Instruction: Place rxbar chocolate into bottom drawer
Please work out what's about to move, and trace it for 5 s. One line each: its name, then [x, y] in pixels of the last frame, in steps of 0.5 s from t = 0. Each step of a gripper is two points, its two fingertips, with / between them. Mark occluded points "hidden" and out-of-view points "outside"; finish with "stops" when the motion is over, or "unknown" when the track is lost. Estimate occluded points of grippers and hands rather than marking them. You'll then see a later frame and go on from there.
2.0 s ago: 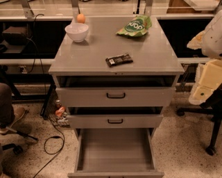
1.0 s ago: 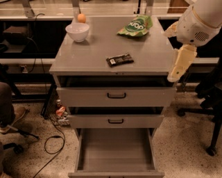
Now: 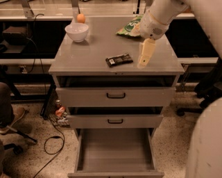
black rxbar chocolate bar: [119, 60] [119, 60] [119, 60] [119, 60] [119, 60] [119, 60] [119, 60] [121, 58] [126, 54] [140, 57] [144, 62]
robot gripper with yellow fingers: [141, 67]/[131, 34] [135, 67]/[127, 37] [130, 67]/[122, 40] [127, 67]/[119, 42] [124, 67]/[117, 43] [123, 68]/[116, 46] [121, 67]/[116, 51] [120, 62]/[118, 53] [125, 58]/[123, 49] [139, 61]/[138, 52] [143, 66]/[142, 57]

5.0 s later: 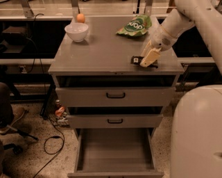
black rxbar chocolate bar: [144, 62] [146, 62] [154, 64] [159, 84] [160, 98] [160, 110] [157, 123] [145, 138] [137, 144] [134, 145] [131, 149]
robot gripper with yellow fingers: [143, 66]/[142, 57] [145, 67]/[144, 58] [152, 68]/[152, 59] [156, 87]/[157, 78] [157, 101]/[159, 92] [156, 112]/[159, 104] [153, 125]/[156, 117] [142, 139]/[144, 133] [134, 144]/[137, 138] [131, 146]/[134, 140] [128, 150]/[131, 145]

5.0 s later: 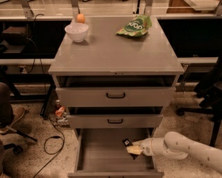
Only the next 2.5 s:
black rxbar chocolate bar: [131, 149] [130, 153] [127, 154] [124, 153] [123, 155] [122, 156]
robot gripper with yellow fingers: [128, 150]/[131, 145] [126, 153]/[129, 149] [124, 154]/[127, 150] [121, 154]/[124, 150] [121, 152]/[125, 149] [123, 150]/[127, 147]

